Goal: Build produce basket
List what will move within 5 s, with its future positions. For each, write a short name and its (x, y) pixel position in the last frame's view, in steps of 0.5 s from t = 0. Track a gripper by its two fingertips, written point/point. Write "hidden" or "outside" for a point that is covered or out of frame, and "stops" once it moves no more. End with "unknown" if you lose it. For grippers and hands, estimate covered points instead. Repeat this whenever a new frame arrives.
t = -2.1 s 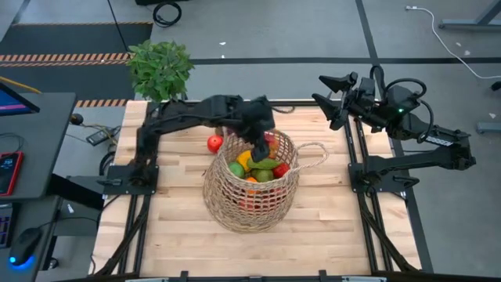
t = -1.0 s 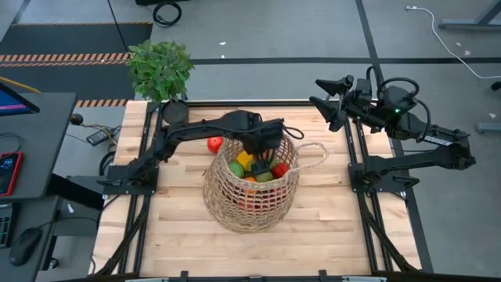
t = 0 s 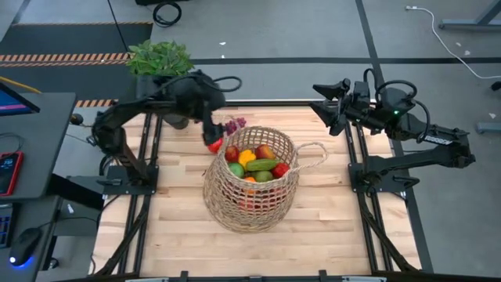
red pomegranate: (215, 143) (215, 143) (215, 143) (215, 143) (215, 143) (215, 143) (215, 143) (214, 142) (214, 141) (207, 127) (186, 103)
robot's left gripper: (221, 107)/(229, 129) (193, 126)/(203, 146) (183, 152)/(196, 166) (192, 150)/(207, 160) (202, 138)/(214, 146) (203, 131)/(215, 140) (215, 133)/(227, 143) (214, 137)/(226, 145) (215, 137)/(226, 144) (209, 117)/(216, 123) (195, 95)/(185, 99)

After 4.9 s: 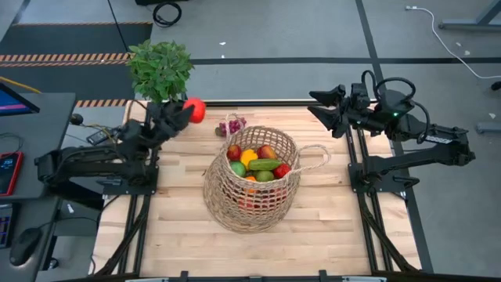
red pomegranate: (194, 110) (155, 73) (145, 66) (175, 72) (214, 78) (250, 92) (269, 126) (276, 123) hidden (257, 150) (266, 141)
robot's left gripper: (198, 100)/(192, 105) (164, 60)/(142, 63) (148, 39)/(119, 51) (176, 43)/(167, 73) (223, 55)/(228, 87) (253, 74)/(262, 100) (277, 115)/(277, 134) (281, 117)/(279, 136) (264, 141)/(263, 160) (260, 143)/(265, 161) (270, 124)/(276, 144)
robot's right gripper: (308, 106)/(309, 93) (310, 103)/(312, 88) (310, 105)/(311, 91) (310, 106)/(311, 91) (307, 110)/(310, 93) (312, 96)/(323, 77) (315, 89)/(328, 72) (316, 89)/(327, 73) (314, 92)/(324, 76) (312, 99)/(319, 83) (295, 132)/(300, 122)

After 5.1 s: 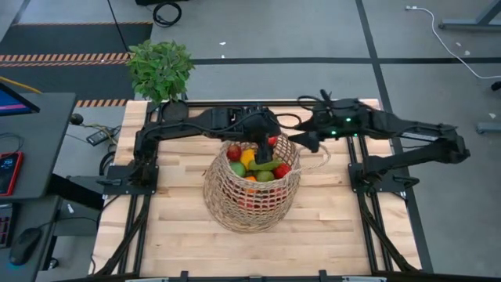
red pomegranate: (268, 139) (267, 143) (268, 143) (269, 143) (269, 143) (270, 143) (271, 143) (270, 149) (268, 162) (267, 175) (266, 183)
robot's right gripper: (289, 137)/(294, 127) (269, 140)/(275, 133) (271, 134)/(277, 127) (274, 135)/(277, 128) (266, 140)/(271, 133) (265, 133)/(269, 125) (266, 136)/(270, 129) (267, 135)/(270, 130) (263, 140)/(267, 134) (265, 137)/(268, 132) (276, 124)/(276, 118)

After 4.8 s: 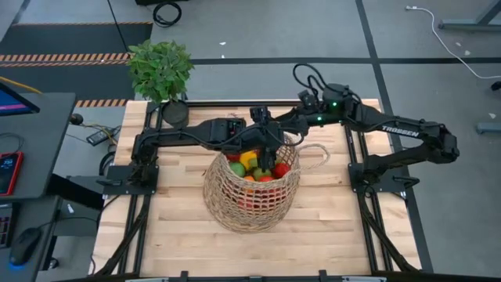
robot's left gripper: (275, 121)/(280, 144) (273, 127)/(279, 151) (262, 94)/(273, 117) (233, 77)/(249, 92) (222, 88)/(237, 100) (230, 106)/(244, 115) (231, 114)/(245, 121) (227, 118)/(240, 126) (224, 125)/(237, 133) (225, 126)/(235, 132) (229, 123)/(235, 127)
robot's right gripper: (273, 126)/(274, 121) (285, 122)/(284, 117) (293, 114)/(293, 107) (291, 116)/(294, 110) (291, 113)/(294, 106) (290, 115)/(293, 109) (288, 120)/(291, 112) (288, 124)/(290, 116) stops

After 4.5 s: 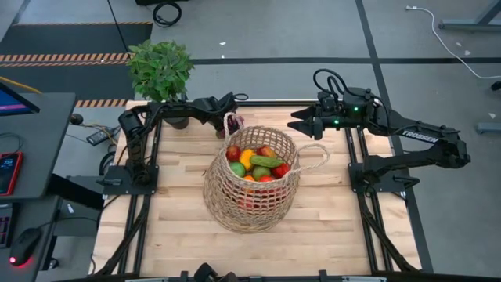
purple grape bunch: (230, 126) (237, 122) (245, 118) (252, 111) (260, 105) (266, 107) (271, 116) (272, 127) (268, 135) (259, 146) (251, 156)
robot's left gripper: (225, 126)/(235, 132) (229, 123)/(235, 127) (244, 111)/(247, 114) (251, 108)/(253, 110) (255, 94)/(256, 96) (258, 99)/(258, 101) (261, 102)/(260, 106) (266, 117)/(265, 122) (266, 122)/(265, 127) (265, 125)/(264, 131) (252, 144)/(250, 152)
robot's right gripper: (288, 124)/(290, 115) (288, 124)/(290, 115) (288, 124)/(290, 115) (288, 124)/(290, 115) (288, 122)/(290, 113) (289, 114)/(291, 105) (297, 112)/(298, 103) (307, 112)/(306, 102) stops

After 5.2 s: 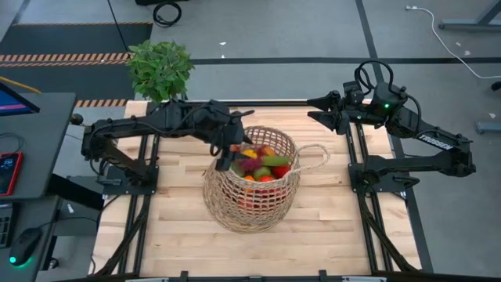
purple grape bunch: (248, 161) (249, 167) (249, 172) stops
robot's left gripper: (252, 144)/(250, 157) (240, 115)/(243, 129) (205, 115)/(207, 124) (198, 132)/(198, 135) (196, 144)/(196, 144) (191, 145)/(191, 145) (192, 146)/(192, 146) (195, 154)/(195, 154) stops
robot's right gripper: (308, 113)/(306, 102) (316, 112)/(313, 100) (316, 124)/(316, 113) (327, 130)/(324, 122) (326, 134)/(325, 131) (329, 135)/(327, 133) (316, 144)/(314, 145) (312, 156)/(314, 141) (316, 136)/(327, 123) (318, 134)/(332, 123) (312, 143)/(324, 129)

